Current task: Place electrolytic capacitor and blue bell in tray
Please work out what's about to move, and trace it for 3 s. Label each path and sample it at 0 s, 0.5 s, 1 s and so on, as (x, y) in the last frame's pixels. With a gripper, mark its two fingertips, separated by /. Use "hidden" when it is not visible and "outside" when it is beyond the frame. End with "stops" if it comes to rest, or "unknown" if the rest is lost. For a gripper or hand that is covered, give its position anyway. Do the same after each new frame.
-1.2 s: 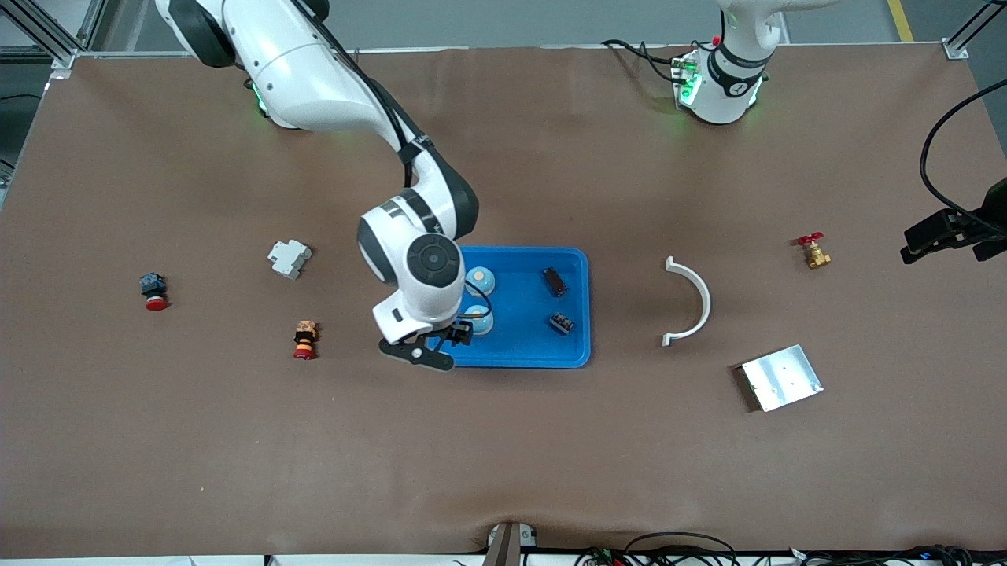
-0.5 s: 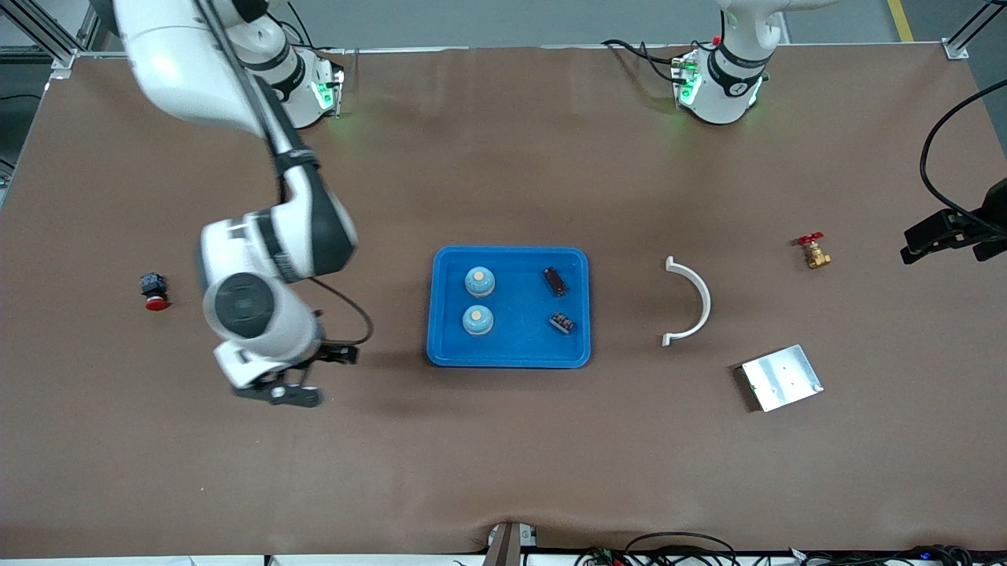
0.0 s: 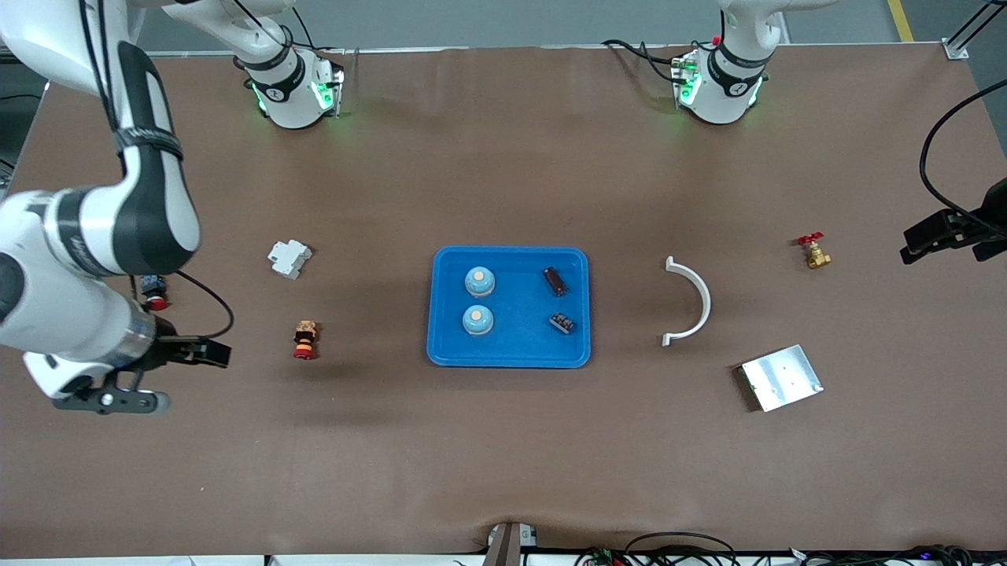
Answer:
robot's right gripper: (170, 359)/(225, 362) (110, 324)/(167, 330) (55, 275)/(115, 282) (12, 249)/(76, 255) (13, 227)/(75, 233) (11, 207)/(75, 211) (16, 202)/(79, 205)

